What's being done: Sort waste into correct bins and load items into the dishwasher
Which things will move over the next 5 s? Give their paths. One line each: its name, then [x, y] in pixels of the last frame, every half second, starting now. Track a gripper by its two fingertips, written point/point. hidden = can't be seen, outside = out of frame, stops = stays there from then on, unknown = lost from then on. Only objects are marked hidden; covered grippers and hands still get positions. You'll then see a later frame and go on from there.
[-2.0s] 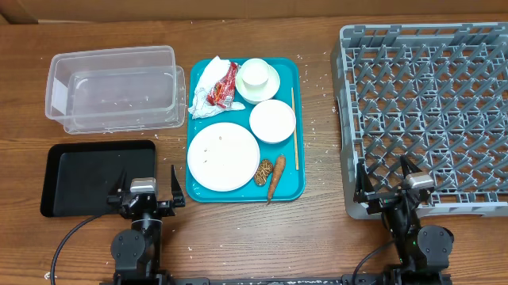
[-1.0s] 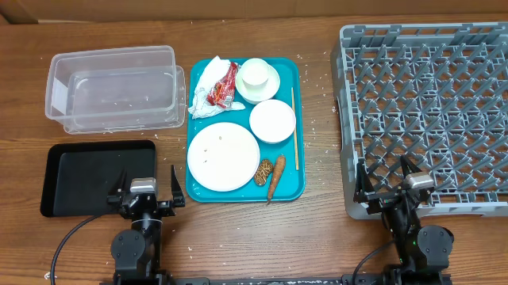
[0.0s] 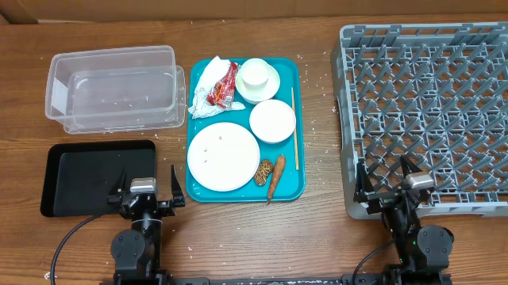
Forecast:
robot's left gripper: [128, 169]/[172, 167] [128, 169]/[172, 167] [187, 168]/[216, 184] [188, 167]/[218, 183] [202, 144]/[233, 145] [232, 158]/[271, 161] [235, 143]/[273, 147] [236, 148]/[272, 153] [233, 152]/[269, 156] [238, 150]/[268, 154] [238, 153]/[266, 158]

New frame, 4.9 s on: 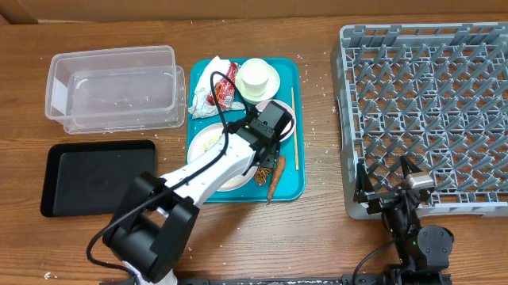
robot's left gripper: [238, 151]/[267, 156] [242, 155]/[261, 158] [246, 157]/[257, 158] [248, 159]/[253, 160] [250, 160]/[250, 161] [252, 152]/[252, 152] [249, 154]/[249, 154] [255, 151]/[255, 151] [258, 149]/[258, 149] [250, 165]/[251, 165] [249, 169]/[250, 169]

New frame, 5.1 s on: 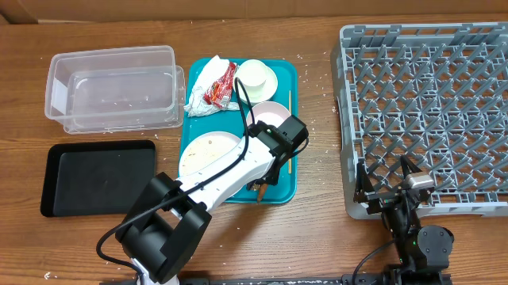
large white plate: [215, 165] [215, 163] [215, 163] [215, 163] [215, 163] [215, 163] [215, 163] [215, 163] [213, 163] [209, 162] [197, 159]
white rice: [210, 160] [210, 158] [210, 158] [210, 158] [210, 158] [210, 158] [210, 158] [210, 158] [208, 158] [203, 158] [192, 157]
robot's left gripper: [249, 174]/[249, 174] [244, 179]/[255, 181] [239, 183]/[252, 187] [242, 185]/[251, 188] [242, 187]/[248, 189] [240, 187]/[248, 189] [237, 189]/[244, 191] [241, 183]/[249, 186] [243, 183]/[243, 183] [240, 178]/[240, 178] [235, 175]/[235, 175]

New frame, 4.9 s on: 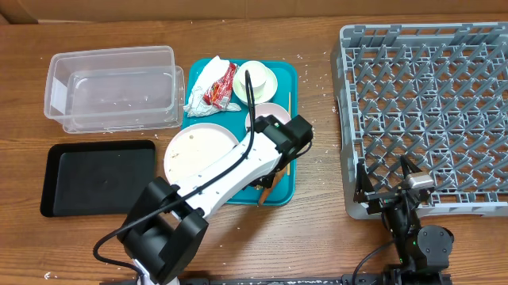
large white plate: [202, 158] [176, 164] [144, 158] [125, 160] [119, 157] [113, 152] [110, 152] [101, 153] [99, 150] [98, 146] [101, 146]
white rice: [197, 155] [172, 162] [140, 162] [124, 177] [119, 174] [113, 177] [108, 183] [104, 190] stops
robot's left gripper: [238, 175]/[238, 176] [217, 173]/[217, 173] [183, 151]/[183, 151] [155, 139]/[156, 139] [141, 135]/[141, 135] [126, 131]/[126, 131] [118, 129]/[118, 129] [102, 132]/[102, 131] [101, 128]/[101, 128] stops

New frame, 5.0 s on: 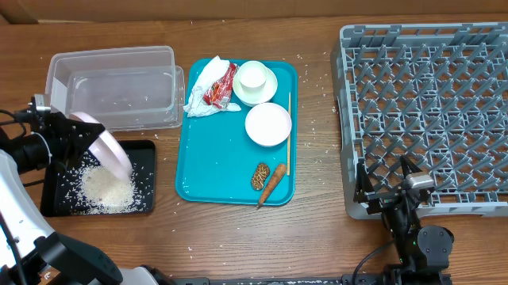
large white plate: [101, 146] [100, 144] [115, 148] [156, 153] [197, 159] [216, 153] stops
robot's left gripper: [103, 127]/[103, 127] [102, 126]/[102, 126] [114, 131]/[114, 131] [168, 140]/[168, 140] [232, 154]/[233, 154] [250, 153]/[250, 153] [243, 155]/[253, 156] [258, 169]/[269, 170] [274, 186]/[286, 189] [268, 180]/[280, 184] [269, 177]/[282, 182]

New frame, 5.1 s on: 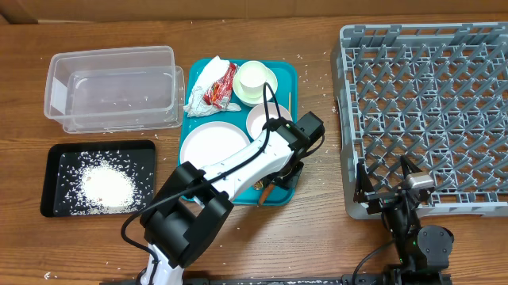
carrot: [272, 184] [271, 184] [268, 184] [264, 165] [167, 133] [91, 158] [96, 175] [106, 177] stops
robot's left gripper: [268, 178]/[281, 183] [264, 184]/[277, 189] [265, 189]/[269, 191] [261, 165]/[266, 167] [168, 139]/[173, 138] [95, 161]/[99, 157] [99, 181]/[103, 175] [103, 180]/[111, 170] [153, 147]/[165, 139] [255, 161]/[279, 163] [251, 168]/[271, 173]

